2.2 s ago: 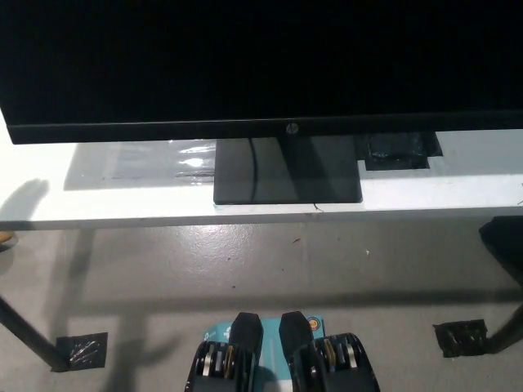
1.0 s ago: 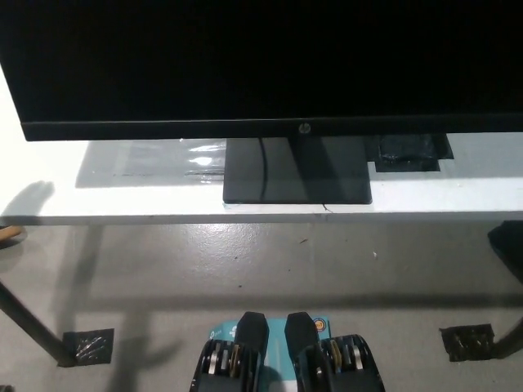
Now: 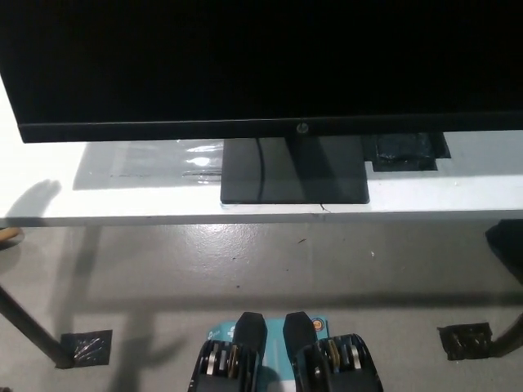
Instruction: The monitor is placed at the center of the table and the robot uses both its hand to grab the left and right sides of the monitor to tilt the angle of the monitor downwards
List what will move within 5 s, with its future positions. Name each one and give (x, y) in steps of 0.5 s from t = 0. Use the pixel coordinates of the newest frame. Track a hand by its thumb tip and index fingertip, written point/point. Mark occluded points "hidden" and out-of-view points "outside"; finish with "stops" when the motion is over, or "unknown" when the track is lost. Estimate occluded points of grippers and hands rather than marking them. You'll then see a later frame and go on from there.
black HP monitor: (286, 80) (286, 80) (283, 77) (283, 72) (283, 70) (284, 69) stops
left robot hand: outside outside (4, 87)/(0, 39) (26, 77)/(13, 29) (30, 73)/(16, 28) (37, 78)/(21, 37) (42, 126)/(27, 84) (26, 196)/(30, 156) (38, 264)/(60, 196) (106, 276)/(127, 225) (140, 282)/(155, 242)
right robot hand: outside outside (516, 96)/(521, 49) (508, 98)/(521, 52) (503, 96)/(521, 53) (502, 93)/(521, 52) (504, 97)/(521, 57) outside outside (390, 269)/(420, 198) (362, 271)/(393, 218)

